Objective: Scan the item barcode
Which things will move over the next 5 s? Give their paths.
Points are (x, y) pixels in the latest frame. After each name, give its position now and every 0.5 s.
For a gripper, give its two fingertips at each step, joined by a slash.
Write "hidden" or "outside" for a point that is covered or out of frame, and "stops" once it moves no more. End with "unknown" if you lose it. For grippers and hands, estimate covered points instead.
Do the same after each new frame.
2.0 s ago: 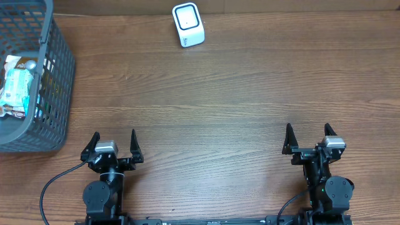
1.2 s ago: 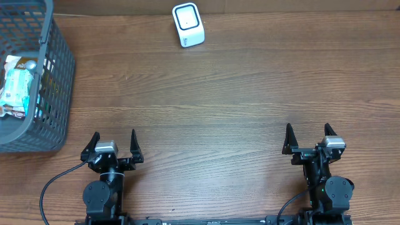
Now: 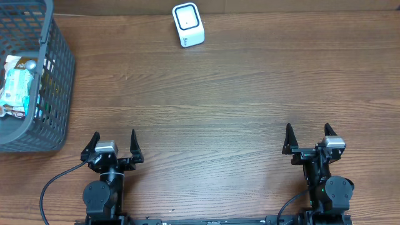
robot's left gripper: (99, 133)/(132, 130) (99, 133)/(132, 130) (99, 133)/(132, 130) (99, 133)/(132, 130) (99, 133)/(132, 130) (97, 129)/(132, 127) (54, 134)/(110, 140) (17, 82)/(89, 95) (26, 22)/(86, 29) outside/(27, 31) outside

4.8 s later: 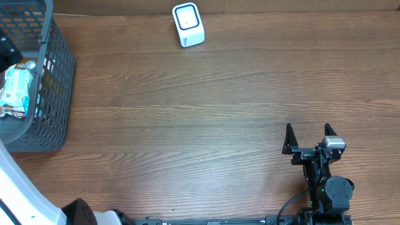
robot's left gripper: outside/(3, 40) outside/(1, 50) outside outside outside outside outside outside outside/(6, 83) outside/(28, 87) (14, 114)/(42, 95)

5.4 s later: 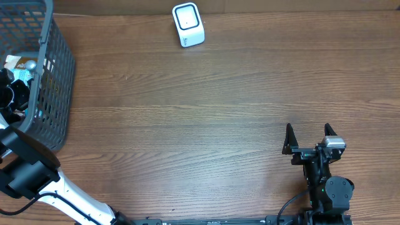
small teal tissue pack: (31, 105) hidden hidden hidden hidden hidden hidden hidden hidden hidden (16, 108)
robot's left gripper: (22, 118)/(48, 99) (29, 123)/(54, 104) (31, 123)/(55, 105) (31, 123)/(55, 105) (32, 124)/(54, 108) (28, 129)/(52, 110) (26, 126)/(51, 109) (26, 124)/(50, 108) (29, 119)/(53, 105) (34, 118)/(52, 108) (10, 102)/(30, 91)

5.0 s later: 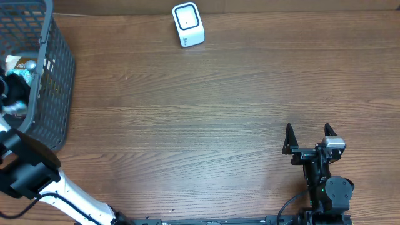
green-lidded jar: hidden hidden hidden hidden (223, 98) (241, 107) (245, 110) (244, 110) (242, 110) (239, 114) (239, 115)
small teal tissue pack: (16, 108) (19, 119) (108, 191) (130, 209) stops
robot's left gripper: (10, 102)/(30, 91) outside (86, 52)/(111, 47) (169, 70)/(193, 67) (213, 99)/(234, 96) (234, 105)/(253, 101) (234, 107)/(256, 104) (234, 105)/(258, 104) (235, 104)/(254, 108) (226, 108)/(255, 110) (230, 109)/(250, 115)

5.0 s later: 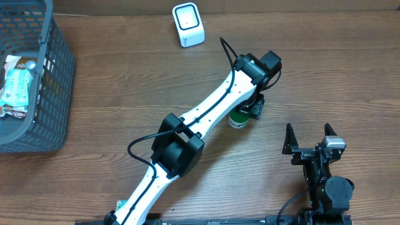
small teal tissue pack: (130, 209) (130, 209) (130, 209) hidden (130, 209) (130, 209) (130, 209) (133, 206) (138, 201) stops
robot's left gripper: (230, 109)/(250, 115) (229, 112)/(256, 115) (220, 99)/(252, 98) (200, 75)/(238, 77) (161, 121)/(200, 122) (117, 196)/(151, 182) (121, 210)/(153, 196) (136, 219)/(157, 207) (151, 183)/(172, 175) (140, 171)/(164, 166) (130, 201)/(159, 194)

